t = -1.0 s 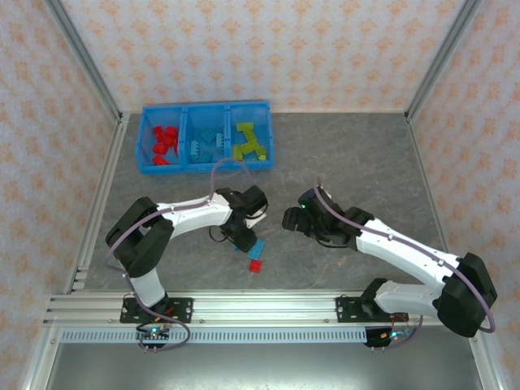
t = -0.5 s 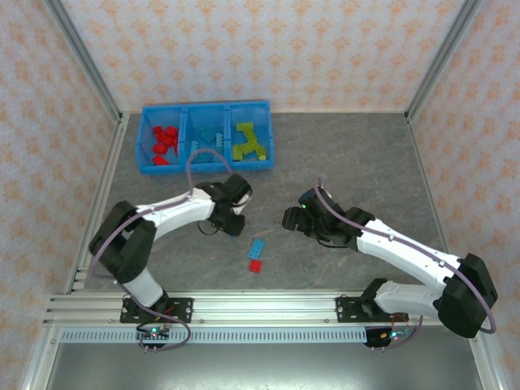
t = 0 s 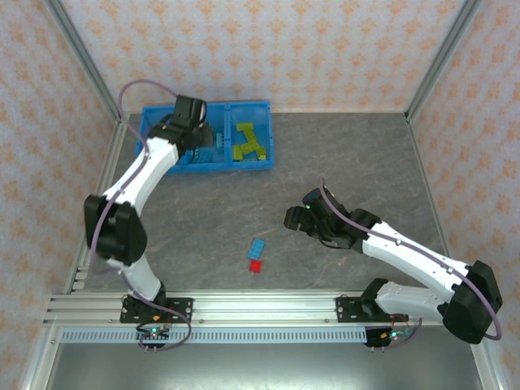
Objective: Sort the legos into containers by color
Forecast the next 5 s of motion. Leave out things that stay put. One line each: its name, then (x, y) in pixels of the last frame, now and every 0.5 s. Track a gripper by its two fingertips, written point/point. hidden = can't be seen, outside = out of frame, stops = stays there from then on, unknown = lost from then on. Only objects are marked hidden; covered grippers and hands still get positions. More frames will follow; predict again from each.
blue lego brick: (256, 249) (256, 249) (256, 249) (256, 249) (256, 249) (246, 234) hidden hidden (201, 136) stops
robot's left gripper: (199, 135)/(206, 135) (198, 125)/(212, 124) (215, 151)/(229, 151) (242, 222)/(256, 225) (247, 244)/(264, 250) (248, 240)/(256, 242) (208, 162)/(216, 161) (198, 123)/(209, 120) (197, 136)/(211, 133) (240, 231)/(254, 234) (247, 261)/(264, 268)
robot's right gripper: (290, 218)/(313, 225) (298, 214)/(320, 223) (298, 215)/(320, 223) (296, 214)/(319, 223) (297, 215)/(320, 224) (294, 217)/(317, 225) (271, 228)/(293, 232) (277, 222)/(300, 227) (279, 221)/(303, 227) (292, 219)/(316, 228) (289, 219)/(314, 228)

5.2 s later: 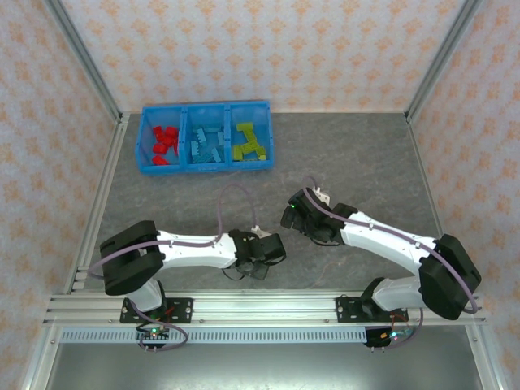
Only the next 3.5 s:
robot's left gripper: (248, 263)/(261, 268) (250, 256)/(258, 258) (208, 177)/(216, 176) (159, 123)/(167, 119) (154, 138)/(168, 133) (143, 159)/(169, 150) (135, 192)/(165, 182) (154, 191)/(182, 188)
robot's right gripper: (289, 218)/(314, 227) (284, 219)/(308, 227) (278, 211)/(300, 219) (284, 208)/(307, 217) (297, 212)/(319, 222) (337, 190)/(368, 201) (366, 188)/(394, 198) (359, 179)/(386, 189)

